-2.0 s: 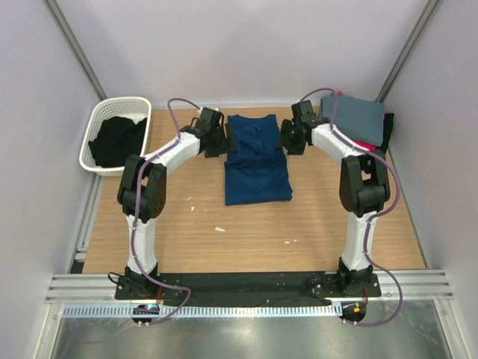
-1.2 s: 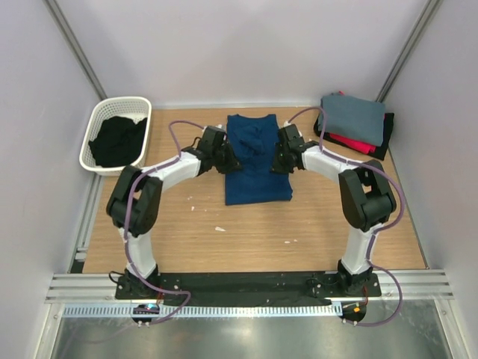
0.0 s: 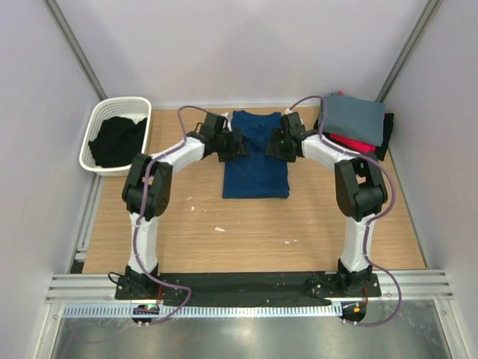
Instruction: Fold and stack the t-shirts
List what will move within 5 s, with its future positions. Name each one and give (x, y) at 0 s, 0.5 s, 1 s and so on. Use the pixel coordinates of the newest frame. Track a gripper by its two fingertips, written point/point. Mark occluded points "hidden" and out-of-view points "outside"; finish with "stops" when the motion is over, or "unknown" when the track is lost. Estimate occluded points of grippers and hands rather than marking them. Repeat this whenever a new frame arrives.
navy blue t-shirt: (256, 156) (256, 156) (256, 156) (255, 162) (253, 172) (249, 202) (248, 196) (250, 194) (251, 185) (249, 183) (247, 178)
robot's left gripper: (237, 159)/(250, 155) (221, 183)/(235, 177) (222, 198)/(233, 193) (227, 192)/(228, 192) (227, 213)/(227, 213) (215, 241)/(215, 241) (213, 214)/(213, 214) (213, 196)/(214, 196) (217, 175)/(217, 175) (215, 171)/(215, 171) (204, 153)/(221, 145)
robot's right gripper: (267, 155)/(280, 159) (282, 177)/(298, 182) (284, 193)/(296, 197) (285, 192)/(288, 193) (289, 210)/(289, 210) (292, 238)/(292, 238) (297, 210)/(297, 210) (292, 184)/(292, 184) (289, 160)/(289, 160) (279, 155)/(279, 155) (269, 146)/(286, 151)

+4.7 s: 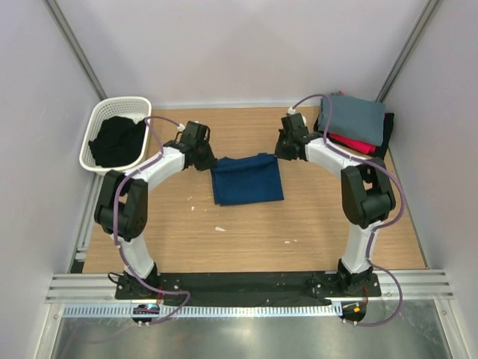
navy blue t-shirt: (247, 179) (247, 177) (247, 175) (247, 172) (246, 170) (243, 168) (243, 168) (247, 165) (255, 158) (282, 133) (305, 115)
robot's left gripper: (215, 165)/(216, 165) (204, 144)/(216, 138) (230, 156)/(230, 156) (229, 152)/(229, 152) (224, 152)/(227, 149) (203, 134)/(222, 126) (185, 167)/(205, 159) (179, 174)/(200, 165) stops
robot's right gripper: (277, 156)/(277, 156) (269, 140)/(285, 144) (266, 150)/(266, 150) (268, 149)/(268, 149) (269, 149)/(272, 150) (262, 145)/(280, 148) (260, 161)/(277, 163) (266, 163)/(266, 163) (278, 144)/(278, 144) (301, 113)/(301, 113) (313, 93)/(313, 93)

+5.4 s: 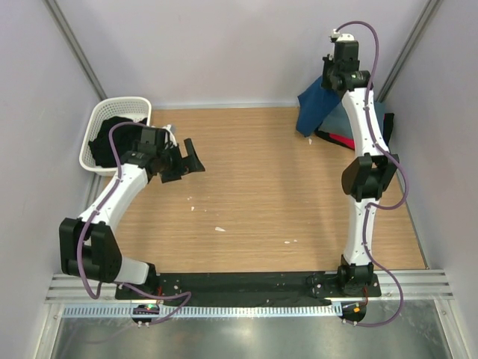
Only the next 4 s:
navy blue t-shirt: (320, 105) (323, 101) (336, 101) (345, 104) (350, 108) (350, 112) stops
robot's left gripper: (182, 177)/(204, 169) (183, 176)/(204, 167) (185, 173)/(205, 164) (186, 169)/(206, 159) (188, 168)/(208, 157) (185, 165)/(206, 155) (166, 142)/(190, 134) (151, 177)/(175, 168) (153, 198)/(175, 187)
robot's right gripper: (325, 81)/(325, 81) (333, 78)/(333, 78) (358, 74)/(358, 74) (372, 98)/(372, 98) (377, 108)/(377, 108) (380, 105)/(403, 109) (396, 79)/(428, 88) (348, 164)/(369, 178) (322, 184)/(341, 196)

